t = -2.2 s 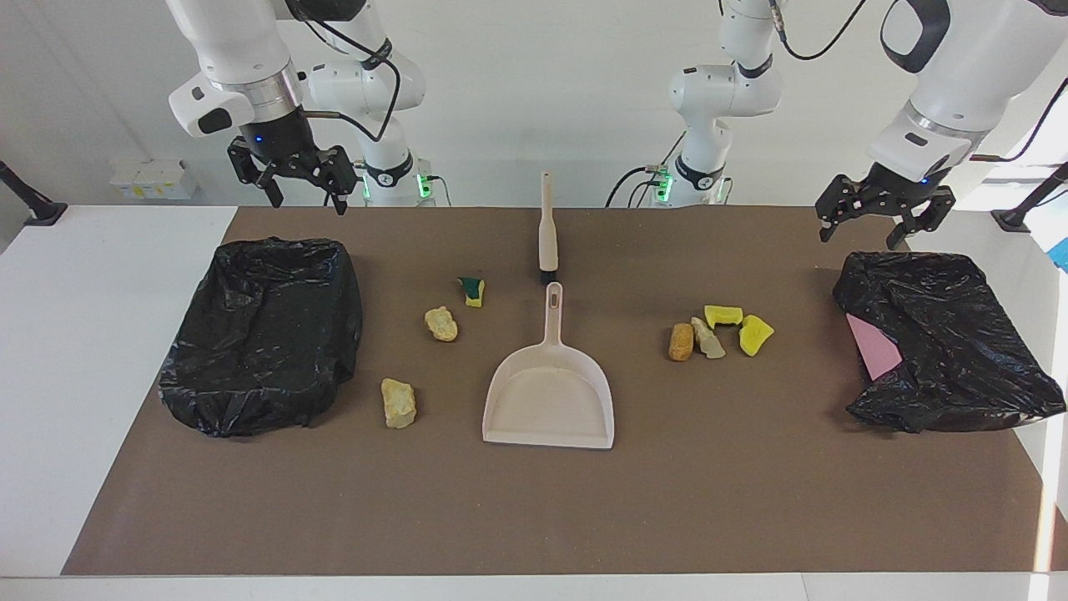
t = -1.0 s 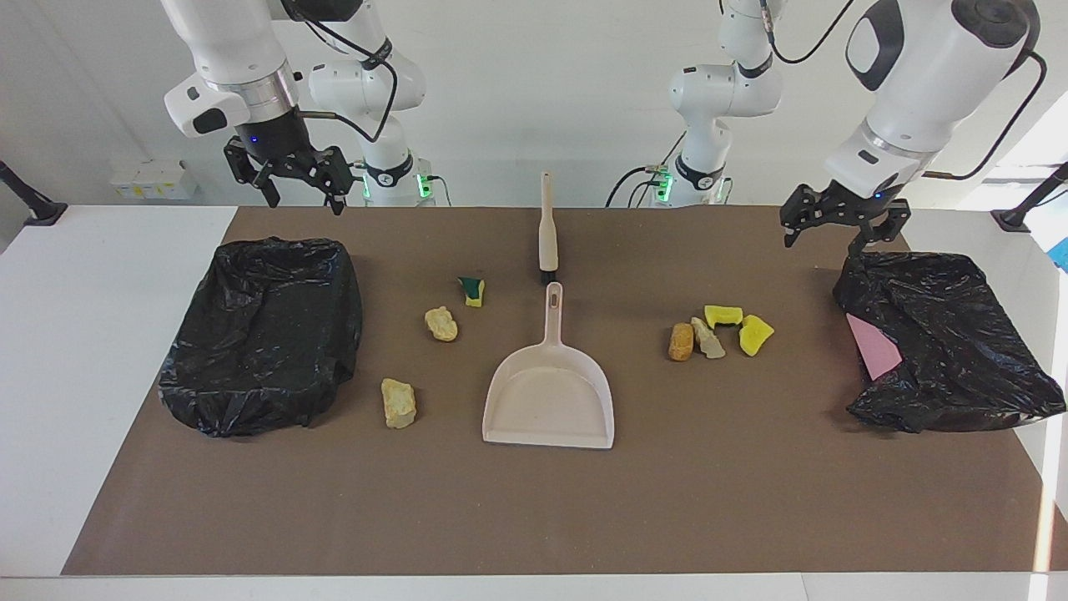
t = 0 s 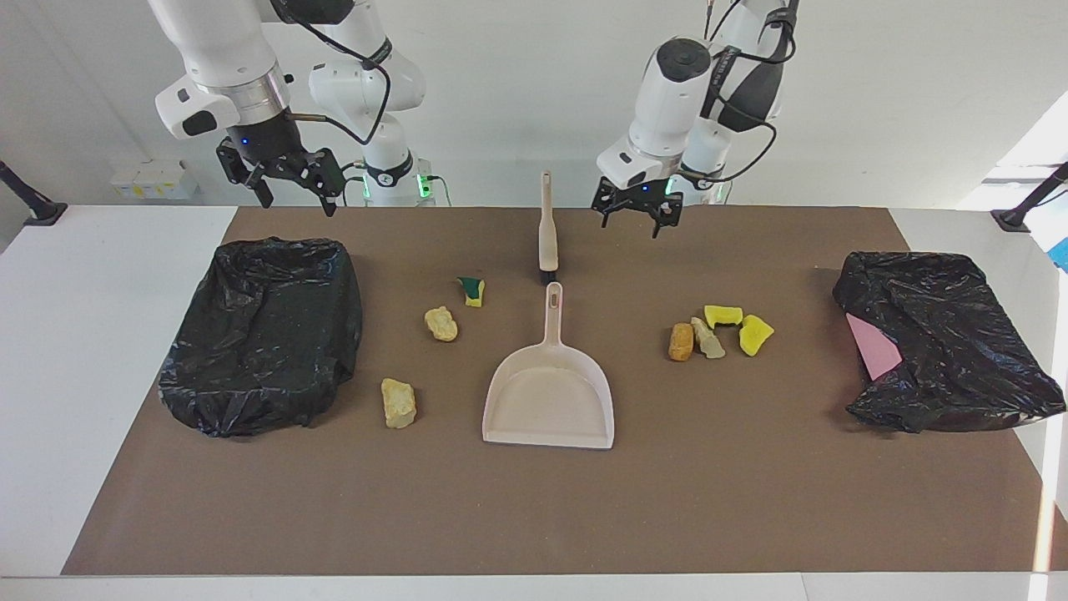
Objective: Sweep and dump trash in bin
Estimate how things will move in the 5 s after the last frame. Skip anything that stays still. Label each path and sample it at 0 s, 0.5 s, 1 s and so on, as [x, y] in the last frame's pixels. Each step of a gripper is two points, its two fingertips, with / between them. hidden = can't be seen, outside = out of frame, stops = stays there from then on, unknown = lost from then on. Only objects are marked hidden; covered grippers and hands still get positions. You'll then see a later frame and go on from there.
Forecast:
beige dustpan: [549, 386] [549, 386] [549, 386] [549, 386] [549, 386] [549, 386] [540, 389] [550, 374] [549, 353] [541, 339] [545, 336]
beige hand brush: [547, 232] [547, 232] [547, 232] hidden [596, 249] [621, 257] [717, 280] [778, 287] [784, 289] [741, 290] [708, 302]
brown bread-like piece: [681, 342] [681, 342] [681, 342] [681, 342] [681, 342] [681, 342] [681, 342] [681, 342] [681, 342] [669, 345] [643, 350]
elongated beige scrap: [708, 339] [708, 339] [708, 339] [708, 339] [708, 339] [708, 339] [708, 339] [708, 339] [708, 339] [694, 341] [667, 348]
yellow sponge piece: [723, 316] [723, 316] [723, 316] [723, 316] [723, 316] [723, 316] [723, 316] [723, 316] [723, 316] [706, 316] [679, 323]
yellow sponge piece: [754, 334] [754, 334] [754, 334] [754, 334] [754, 334] [754, 334] [754, 334] [754, 334] [753, 335] [731, 334] [695, 341]
robot's left gripper: [605, 226]/[652, 235] [544, 213]/[584, 219] [523, 197]/[560, 204] [526, 204]/[553, 208] [563, 225]/[574, 224] [621, 233]/[631, 232] [692, 256]/[703, 253] [771, 267]/[782, 265] [768, 266]/[778, 264] [710, 268]/[720, 265] [681, 282]/[691, 280]
robot's right gripper: [272, 204]/[330, 212] [322, 224]/[380, 229] [448, 282]/[501, 286] [523, 315]/[571, 321] [531, 327]/[577, 332] [538, 330]/[565, 334] [541, 329]/[556, 332] [516, 306]/[532, 303] [486, 322]/[496, 311] [480, 327]/[483, 314] [494, 329]/[495, 316]

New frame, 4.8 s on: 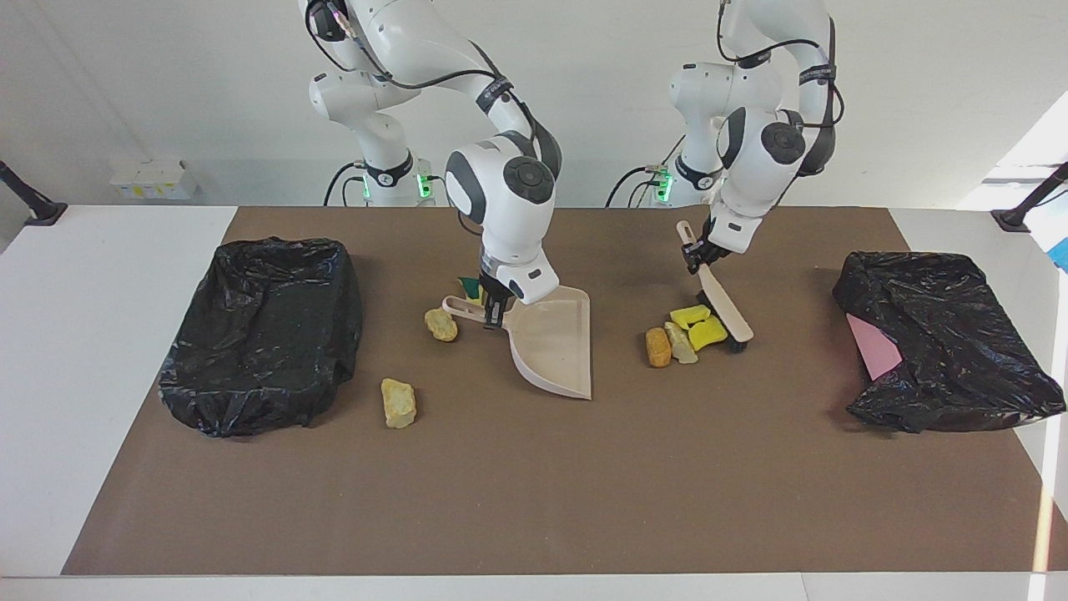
beige dustpan: [541, 337] [547, 335] [549, 334] [549, 333] [549, 332] [539, 330] [487, 324] [409, 309] [271, 288] [236, 281] [237, 277]
beige hand brush: [718, 292] [695, 311] [649, 317] [604, 314] [636, 326] [651, 325] [626, 300] [606, 271] [591, 254] stops
brown bread-like piece: [657, 347] [627, 352] [582, 350] [534, 342] [534, 342] [524, 342] [475, 339] [394, 326] [250, 304] [218, 295] [226, 291]
elongated beige scrap: [681, 344] [650, 352] [603, 354] [554, 350] [554, 349] [545, 347] [497, 344] [418, 331] [274, 308] [242, 298] [251, 294]
yellow sponge piece: [689, 316] [667, 329] [622, 331] [571, 326] [577, 330] [569, 328] [523, 323] [445, 306] [307, 281] [274, 276] [278, 271]
yellow sponge piece: [708, 332] [679, 348] [630, 352] [578, 347] [584, 352] [575, 351] [529, 345] [452, 329] [309, 306] [277, 298] [284, 293]
robot's left gripper: [691, 273]/[700, 270] [679, 289]/[689, 287] [631, 295]/[641, 295] [583, 283]/[593, 284] [621, 303]/[631, 303] [635, 304]/[645, 302] [598, 272]/[609, 270] [577, 235]/[587, 234] [571, 235]/[595, 232] [592, 259]/[631, 255] [655, 304]/[697, 300]
robot's right gripper: [490, 328]/[492, 315] [497, 330]/[497, 317] [496, 329]/[496, 317] [496, 329]/[496, 317] [496, 329]/[496, 317] [490, 329]/[491, 316] [422, 321]/[423, 307] [302, 303]/[306, 289] [192, 287]/[198, 273] [161, 274]/[166, 261] [164, 273]/[165, 260]

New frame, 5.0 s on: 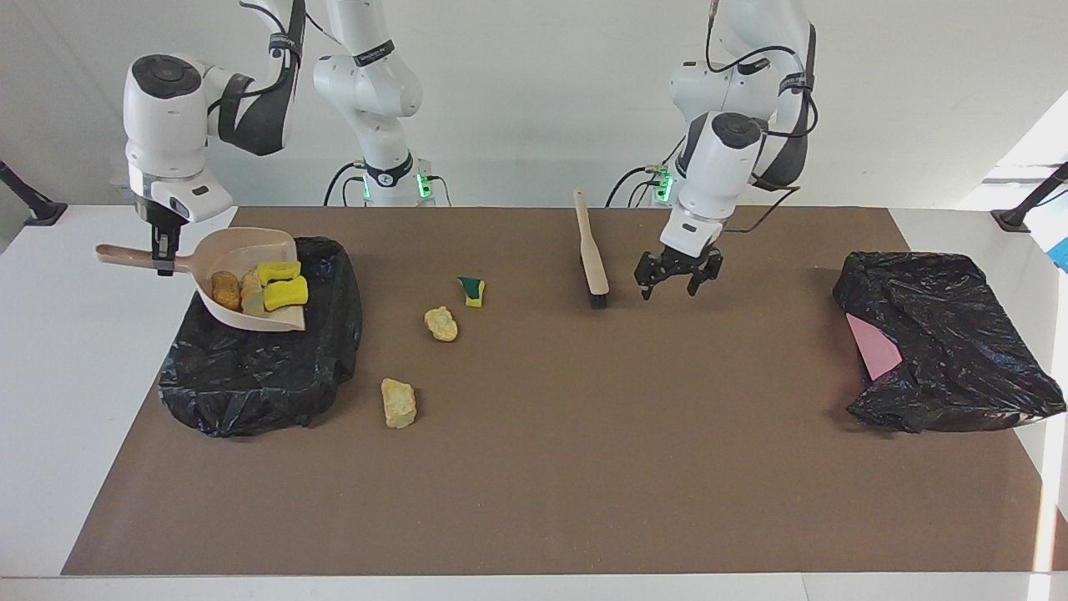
beige dustpan: [237, 277] [230, 276] [215, 275] [199, 264] [256, 269] [423, 321] [522, 363] [591, 375] [608, 388] stops
brown bread-like piece: [227, 290] [236, 293] [252, 299] [261, 300] [255, 299] [247, 302] stops
elongated beige scrap: [252, 294] [260, 300] [274, 315] [283, 324] stops
yellow sponge piece: [279, 270] [283, 273] [290, 280] stops
yellow sponge piece: [285, 292] [292, 294] [303, 297] [311, 299] stops
robot's left gripper: [661, 308]/[703, 304] [722, 317]/[769, 313] [764, 292]/[815, 290] [795, 259]/[850, 261] [798, 251]/[856, 252] [811, 251]/[869, 251] stops
robot's right gripper: [164, 273]/[165, 259] [167, 256]/[174, 243] [132, 231]/[140, 218] [141, 207]/[148, 194] [209, 234]/[218, 221] [365, 273]/[377, 263] [477, 303]/[492, 298] [568, 315]/[584, 314] [592, 331]/[607, 330] [594, 336]/[609, 336] [585, 334]/[618, 334]

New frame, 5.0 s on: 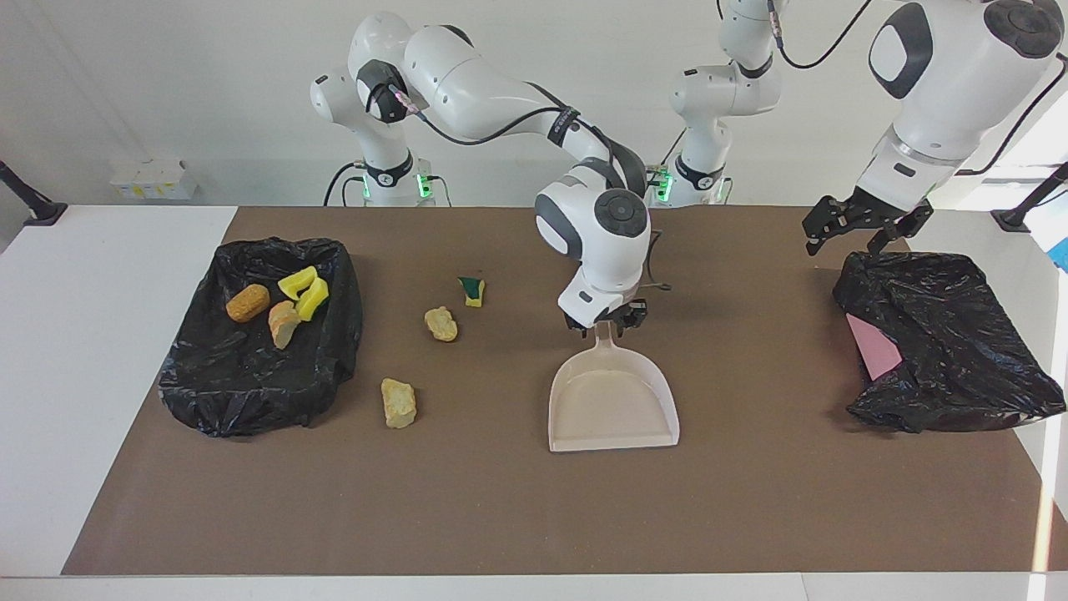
beige dustpan: [611, 389] [611, 389] [611, 389] [611, 389] [611, 389] [611, 389] [607, 390] [624, 399] [664, 389] [680, 347] [658, 319]
beige hand brush: hidden hidden [591, 254] [591, 254] [591, 254] [591, 254] [588, 254] [586, 254] [568, 253] [514, 248] [463, 246]
robot's left gripper: [814, 251]/[871, 250] [813, 251]/[870, 251] [780, 264]/[838, 267] [676, 300]/[730, 302] [601, 326]/[649, 328] [579, 322]/[624, 325] [594, 325]/[609, 326] [634, 332]/[650, 334] [701, 306]/[718, 312] [737, 291]/[750, 303] [714, 273]/[720, 286]
robot's right gripper: [585, 335]/[618, 334] [568, 276]/[616, 273] [561, 225]/[606, 220] [562, 215]/[602, 210] [563, 219]/[599, 214] [563, 220]/[593, 216] [570, 221]/[586, 219] [570, 224]/[581, 223] [558, 225]/[569, 225] [506, 211]/[517, 213] [456, 209]/[466, 214]

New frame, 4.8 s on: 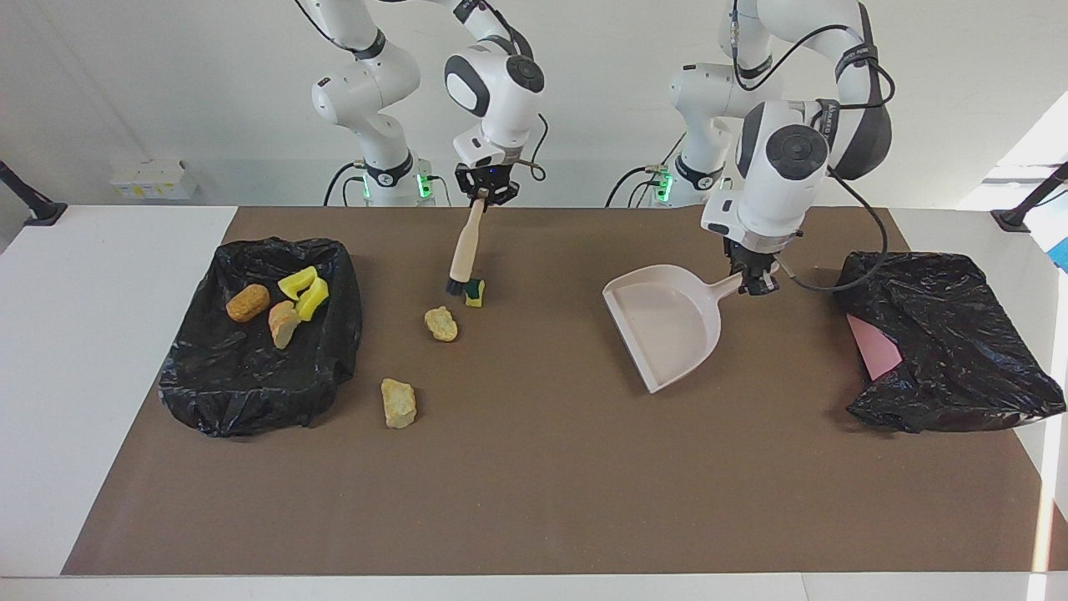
beige dustpan: [673, 322] [629, 313] [597, 306] [594, 308] [596, 314] [602, 324] stops
beige hand brush: [467, 242] [455, 254] [454, 263] [493, 265] [533, 262] [527, 256] [452, 278] [422, 293] [431, 301] [526, 278] [535, 279]
green and yellow sponge piece: [472, 290] [472, 290] [476, 293] [503, 298] [564, 298] [607, 299] stops
small pale yellow chunk: [441, 324] [441, 324] [443, 324] [449, 326] [451, 326] [451, 326] [451, 326] [451, 326] [452, 326] [547, 304] [559, 303]
robot's left gripper: [735, 278]/[743, 291] [676, 274]/[680, 286] [654, 275]/[658, 287] [652, 281]/[656, 293] [655, 288]/[660, 300] [663, 293]/[668, 304] [663, 293]/[668, 304] [661, 292]/[667, 303] stops
robot's right gripper: [470, 206]/[481, 211] [445, 215]/[455, 221] [480, 231]/[490, 236] [528, 228]/[539, 230] [549, 218]/[560, 217] [514, 211]/[526, 211] [446, 233]/[458, 236] [428, 251]/[441, 254] [464, 251]/[475, 251] [522, 234]/[533, 233] [544, 229]/[557, 228]

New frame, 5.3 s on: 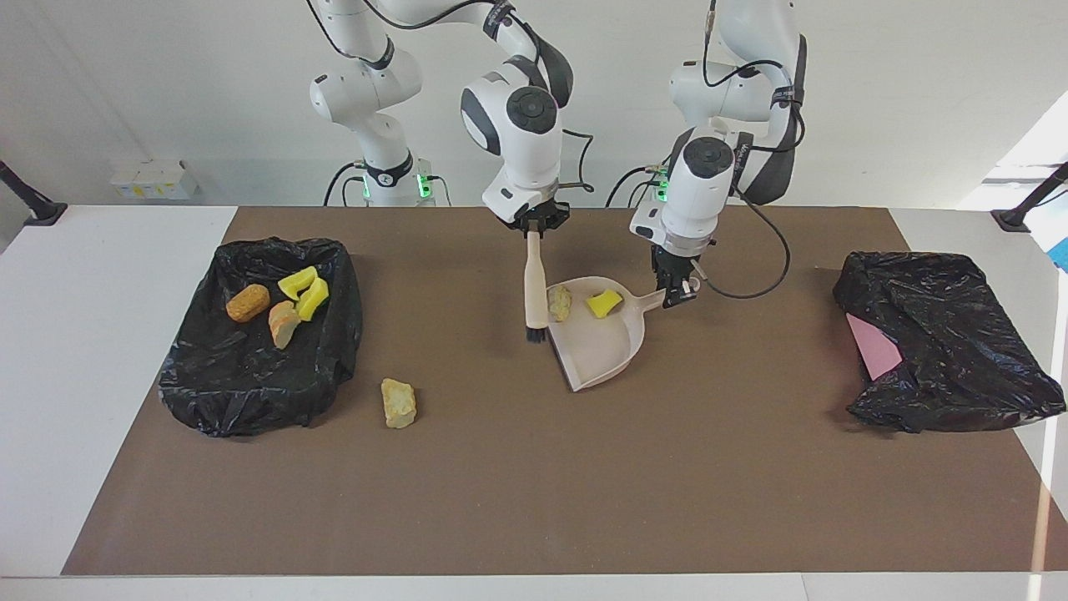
beige dustpan: [602, 331] [609, 337] [617, 340] [623, 341] [614, 334] [608, 330] [598, 324] [599, 336] [618, 348] [653, 341] [688, 329]
beige hand brush: [536, 282] [440, 348] [399, 379] [372, 402] [411, 386] [449, 368] [487, 344] [541, 297] [551, 277] [551, 261] [551, 244]
green and yellow sponge piece: [604, 302] [612, 310] [619, 312] [623, 313] [617, 305] [611, 302] [600, 297] [600, 311] [623, 325] [661, 317] [696, 302]
small pale yellow chunk: [561, 304] [567, 309] [577, 310] [585, 310] [580, 305] [575, 303] [565, 299] [569, 307] [593, 320] [628, 311] [661, 296]
large pale yellow chunk: [397, 402] [397, 402] [397, 402] [400, 401] [430, 387] [468, 369] [507, 347] [583, 338] [623, 355] [661, 349] [696, 337]
robot's left gripper: [660, 295]/[666, 307] [670, 306]/[677, 318] [684, 312]/[692, 324] [682, 311]/[691, 323] [674, 294]/[682, 306] [655, 284]/[663, 295] [642, 293]/[649, 304] [648, 311]/[655, 322] [692, 323]/[699, 335] [740, 308]/[749, 322] [815, 295]/[825, 309]
robot's right gripper: [526, 237]/[538, 237] [440, 295]/[454, 296] [377, 336]/[390, 338] [355, 344]/[369, 345] [403, 326]/[417, 325] [474, 294]/[486, 294] [536, 258]/[548, 259] [547, 236]/[559, 237] [549, 226]/[561, 227] [546, 208]/[557, 208] [539, 200]/[550, 200]

